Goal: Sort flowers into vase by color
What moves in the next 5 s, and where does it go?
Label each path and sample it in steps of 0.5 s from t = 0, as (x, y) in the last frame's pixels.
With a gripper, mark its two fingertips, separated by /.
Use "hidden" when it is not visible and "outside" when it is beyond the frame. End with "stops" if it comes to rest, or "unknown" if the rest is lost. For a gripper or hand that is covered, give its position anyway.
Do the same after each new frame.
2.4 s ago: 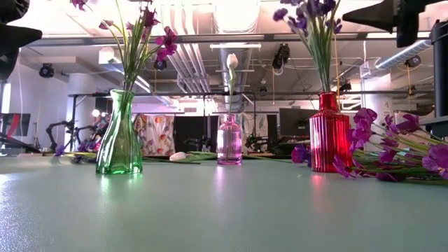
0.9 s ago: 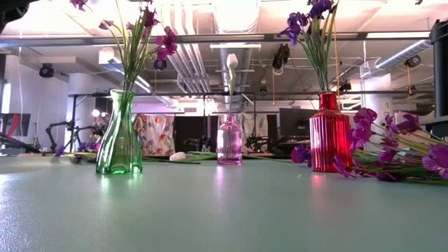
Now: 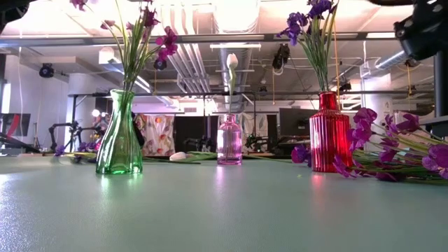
magenta flower bunch: (400, 150) (398, 153) (402, 152) (400, 152) (389, 150) (336, 46) (230, 26) (162, 21) (148, 37) (140, 44) (137, 48)
robot's right gripper: outside outside outside outside outside (347, 50)/(348, 51) outside outside outside outside outside

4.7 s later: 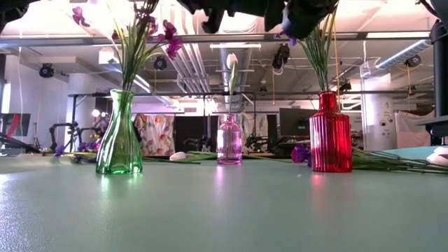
robot's right gripper: outside (149, 0)/(150, 1) (141, 9)/(146, 13) (131, 26)/(146, 36) (127, 37)/(148, 51) (146, 41)/(165, 52) (176, 26)/(190, 38) outside/(223, 2) outside outside/(301, 3) (334, 16)/(349, 21)

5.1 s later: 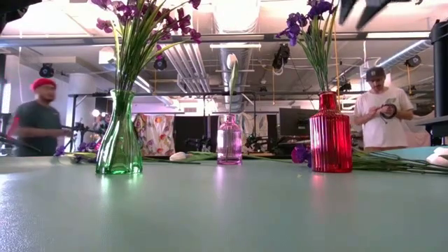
white tulip: (439, 157) (439, 157) (439, 157) (439, 157) (439, 157) (439, 157) (439, 157) (435, 157) (416, 142) (393, 63) hidden
dark purple iris bunch: (316, 45) (302, 44) (303, 45) (315, 44) (335, 42) (341, 42) (347, 42) stops
robot's right gripper: (342, 26)/(357, 31) (382, 62)/(400, 64) (440, 100)/outside outside outside outside outside outside outside outside outside

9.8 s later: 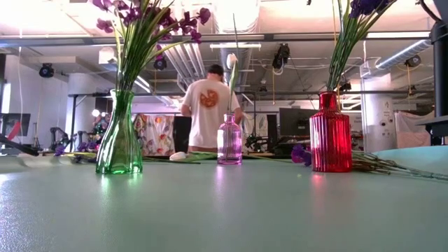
white tulip: (235, 24) (227, 43) (234, 55) (237, 59) (236, 68) (233, 85) (231, 98) stops
robot's right gripper: outside (223, 22)/(223, 23) (237, 39)/(238, 39) (237, 45)/(238, 45) (235, 51)/(235, 51) (232, 55)/(237, 57) (235, 50)/(247, 56) (244, 9)/(256, 21) outside outside outside/(331, 5)

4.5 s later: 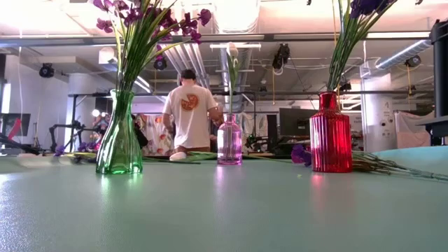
robot's right gripper: outside outside/(331, 5) (346, 23)/(361, 28) (372, 39)/(385, 43) (404, 80)/(410, 81) (418, 93)/(421, 94) (432, 99)/(435, 99) (420, 105)/(422, 106) (419, 109)/(420, 109) (418, 107)/(419, 108) (430, 106)/(430, 107)

